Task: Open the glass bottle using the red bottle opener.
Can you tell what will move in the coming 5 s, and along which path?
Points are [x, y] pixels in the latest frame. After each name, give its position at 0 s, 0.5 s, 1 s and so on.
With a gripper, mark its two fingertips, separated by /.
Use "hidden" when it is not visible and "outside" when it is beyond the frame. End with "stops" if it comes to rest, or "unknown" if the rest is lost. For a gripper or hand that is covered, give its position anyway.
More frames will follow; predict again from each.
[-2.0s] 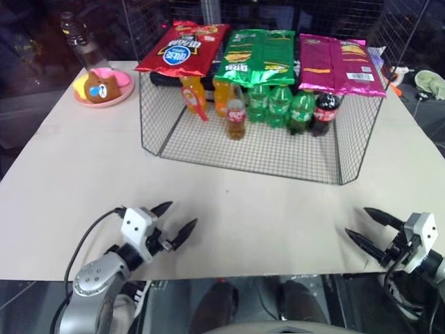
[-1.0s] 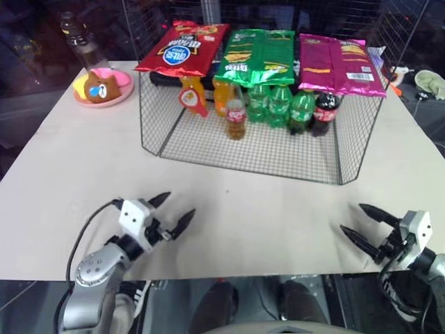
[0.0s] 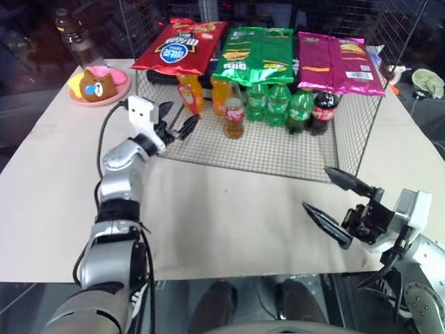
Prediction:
red bottle opener: [189, 99] [186, 100] [186, 102] [177, 94] [170, 92] [165, 93] [163, 102] [222, 125] [244, 147] [252, 157] [250, 157]
glass bottle: [234, 111] [231, 111] [230, 111] [230, 111] [231, 109] [232, 109] [229, 110] [227, 110] [229, 111] [226, 111] [225, 111]
magenta snack bag: [338, 63] [335, 62] [334, 62] [334, 62] [336, 60] [337, 60] [334, 60] [330, 60] [332, 60] [329, 59] [327, 59]
left gripper: [173, 102]/[199, 115] [181, 94]/[209, 105] [188, 93]/[206, 99] [181, 88]/[190, 90] [165, 84]/[173, 86] [163, 79]/[172, 80] [161, 86]/[168, 88] [238, 119]/[243, 122] [261, 146]/[266, 149] [270, 157]/[275, 160] [268, 157]/[273, 161]
right gripper: [302, 202]/[324, 168] [304, 201]/[327, 168] [305, 203]/[327, 170] [304, 201]/[327, 168] [303, 195]/[327, 164] [301, 189]/[326, 159] [299, 186]/[324, 157] [276, 191]/[294, 170] [244, 192]/[256, 175] [232, 192]/[241, 179] [232, 190]/[238, 183]

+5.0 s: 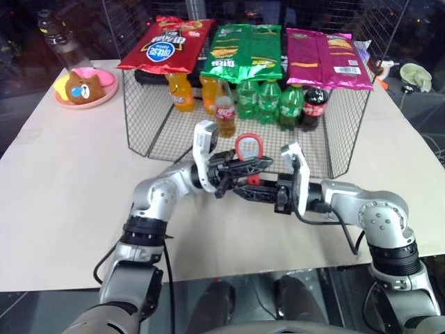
red bottle opener: [250, 157] [249, 157] [248, 158] [250, 156] [253, 155] [255, 153] [257, 152] [262, 153] [282, 151] [302, 148] [304, 151]
magenta snack bag: [327, 59] [329, 59] [327, 59] [327, 59] [327, 59] [328, 59] [328, 59] [330, 59] [333, 60] stops
left gripper: [268, 157]/[273, 161] [270, 154]/[271, 164] [269, 152]/[273, 165] [260, 145]/[264, 156] [251, 138]/[255, 146] [243, 133]/[249, 139] [239, 131]/[247, 135] [238, 124]/[247, 127] [225, 114]/[238, 116] [212, 103]/[229, 105] [218, 100]/[237, 104]
right gripper: [232, 190]/[238, 183] [232, 187]/[237, 182] [232, 186]/[237, 181] [237, 183]/[243, 178] [243, 180]/[248, 175] [248, 177]/[253, 173] [249, 175]/[254, 170] [255, 174]/[260, 170] [275, 168]/[280, 165] [295, 163]/[300, 160] [296, 165]/[302, 162]

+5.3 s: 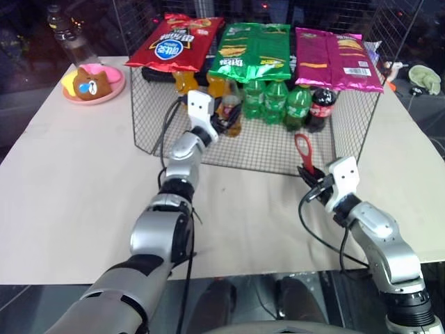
red bottle opener: [305, 153] [305, 152] [305, 150] [306, 148] [307, 143] [306, 143] [306, 143] [302, 140] [281, 141] [265, 144] [261, 144]
glass bottle: [232, 109] [235, 117] [239, 126] [243, 135] [246, 161] [246, 168] stops
metal bottle cap: hidden hidden hidden [242, 103] [245, 131] [246, 140] [245, 142] [247, 142] stops
left gripper: [222, 97]/[242, 104] [227, 105]/[246, 114] [231, 116]/[249, 126] [236, 126]/[253, 139] [238, 151]/[257, 167] [238, 152]/[260, 174] [241, 142]/[265, 168] [243, 139]/[262, 157] [245, 141]/[259, 152] stops
right gripper: [297, 166]/[303, 164] [298, 166]/[304, 163] [298, 164]/[304, 162] [299, 163]/[305, 160] [300, 156]/[306, 153] [299, 155]/[306, 152] [299, 155]/[306, 153] [296, 152]/[303, 149] [280, 148]/[285, 142] [270, 147]/[274, 138] [266, 147]/[270, 136]

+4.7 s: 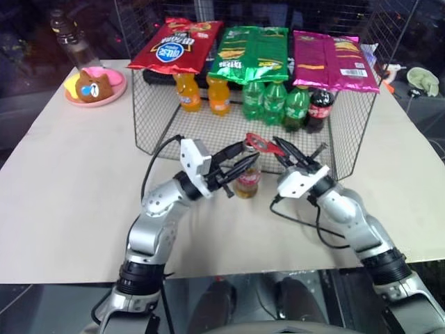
red bottle opener: [264, 145] [259, 144] [259, 142] [267, 135] [288, 118] [309, 101] [314, 102] [311, 135] [310, 131] [311, 132] [312, 141]
glass bottle: [248, 169] [246, 169] [248, 169] [249, 170] [248, 170] [246, 170] [245, 171] [238, 178] [243, 171] stops
metal bottle cap: [251, 142] [248, 142] [251, 142] [249, 152] [238, 175] [227, 198] [252, 208] [257, 203] stops
left gripper: [246, 141]/[260, 153] [243, 141]/[258, 152] [244, 142]/[260, 153] [245, 143]/[262, 155] [244, 145]/[263, 159] [242, 146]/[264, 163] [241, 148]/[263, 164] [226, 159]/[252, 175] [236, 150]/[260, 167] [241, 147]/[262, 171] [235, 159]/[253, 182]
right gripper: [270, 147]/[273, 136] [264, 148]/[267, 136] [266, 135]/[268, 126] [274, 124]/[277, 116] [292, 115]/[298, 107] [310, 106]/[319, 97] [314, 109]/[322, 98] [305, 144]/[314, 141] [304, 141]/[314, 137] [306, 141]/[315, 137] [305, 152]/[314, 148]

